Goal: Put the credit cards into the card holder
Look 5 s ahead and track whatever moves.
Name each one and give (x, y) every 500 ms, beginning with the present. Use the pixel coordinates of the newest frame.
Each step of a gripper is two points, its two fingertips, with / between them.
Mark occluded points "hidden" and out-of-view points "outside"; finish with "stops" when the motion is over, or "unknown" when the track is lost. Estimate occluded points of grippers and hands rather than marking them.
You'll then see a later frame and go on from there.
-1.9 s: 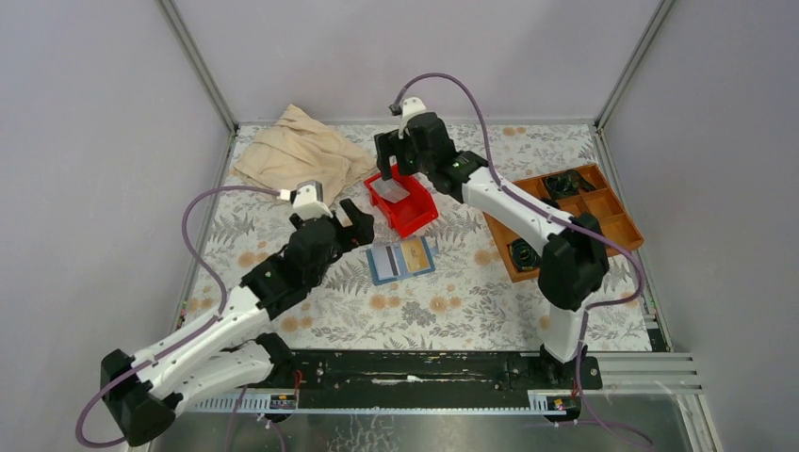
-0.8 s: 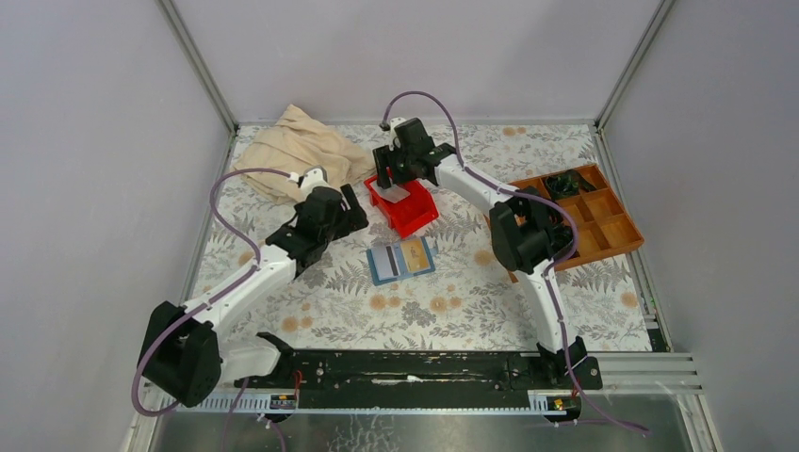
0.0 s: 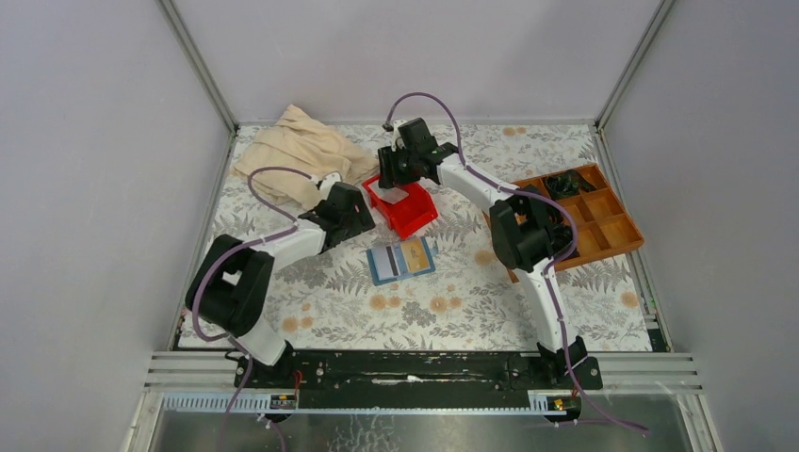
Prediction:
white credit card: (390, 192) (390, 194) (390, 192) (391, 188) (400, 182) (412, 178) (417, 224) (416, 260) (411, 261) (406, 262) (400, 257)
robot's left gripper: (344, 229)/(367, 220) (354, 221)/(375, 212) (353, 218)/(374, 208) (351, 209)/(371, 198) (350, 203)/(370, 192) (340, 200)/(365, 185) (360, 219)/(382, 213) (388, 234)/(400, 238) (399, 245)/(405, 247) (403, 253)/(404, 254) (402, 255)/(402, 255)
robot's right gripper: (380, 186)/(393, 182) (380, 186)/(390, 183) (382, 183)/(389, 181) (386, 178)/(389, 177) (405, 166)/(405, 166) (416, 167)/(416, 167) (423, 213)/(423, 213) (423, 250)/(423, 250) (418, 246)/(418, 246) (411, 247)/(411, 247) (408, 240)/(415, 241)

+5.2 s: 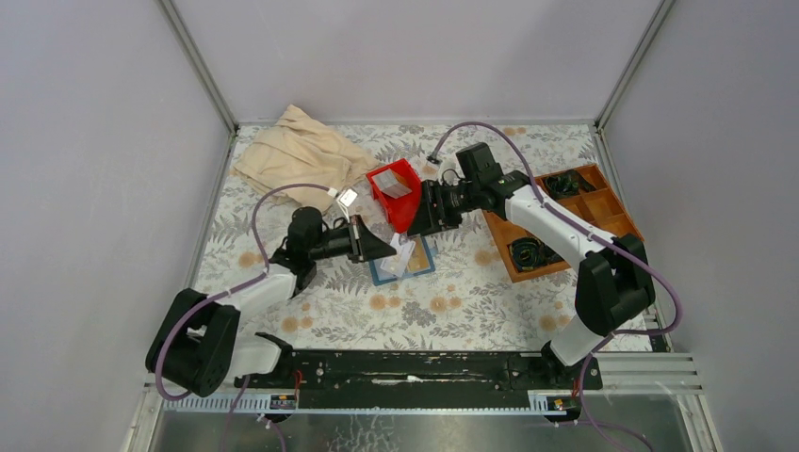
white credit card: (398, 255) (390, 244) (395, 236) (399, 233) (403, 231) (410, 232) (438, 248) stops
robot's left gripper: (396, 248)/(396, 248) (387, 237)/(387, 237) (392, 228)/(392, 228) (394, 224)/(394, 224) (394, 227)/(394, 223) (379, 241)/(385, 234) (374, 259)/(381, 254) (378, 266)/(383, 263) stops
robot's right gripper: (409, 233)/(420, 233) (412, 237)/(424, 238) (401, 231)/(409, 233) (399, 231)/(405, 233) (399, 231)/(399, 231) (413, 232)/(413, 232) (437, 246)/(437, 246) stops

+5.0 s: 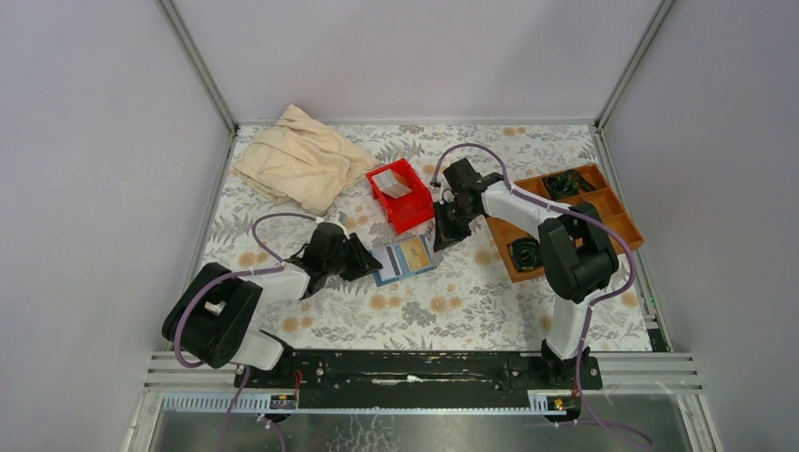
white credit card: (433, 250) (433, 248) (432, 249) (429, 251) (420, 251) (406, 252) stops
robot's right gripper: (436, 250)/(436, 250) (433, 248)/(433, 248) (434, 251)/(434, 251) (430, 252)/(430, 252) (424, 248)/(424, 248) (404, 253)/(404, 253) (405, 253)/(405, 253) (411, 257)/(411, 257) stops

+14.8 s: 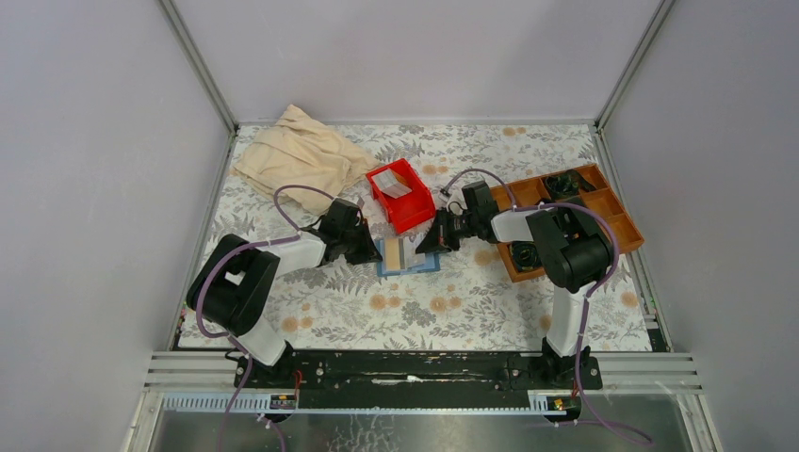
white credit card: (413, 252) (413, 252) (413, 252) (413, 253) (412, 253) (411, 253) (411, 251) (411, 249) (402, 249) (395, 250) (392, 252)
robot's left gripper: (380, 260)/(380, 260) (380, 260)/(380, 260) (380, 260)/(380, 260) (380, 260)/(380, 260) (380, 260)/(380, 260) (380, 260)/(380, 260) (379, 257)/(379, 257) (359, 262)/(370, 258) (363, 257)/(376, 253) (378, 260)/(388, 255) (385, 254)/(388, 252)
robot's right gripper: (417, 251)/(417, 251) (417, 251)/(417, 251) (418, 253)/(418, 253) (416, 252)/(416, 252) (415, 254)/(415, 254) (413, 255)/(413, 255) (410, 252)/(410, 252) (412, 248)/(412, 248) (406, 253)/(406, 253) (395, 253)/(395, 253) (392, 256)/(392, 256)

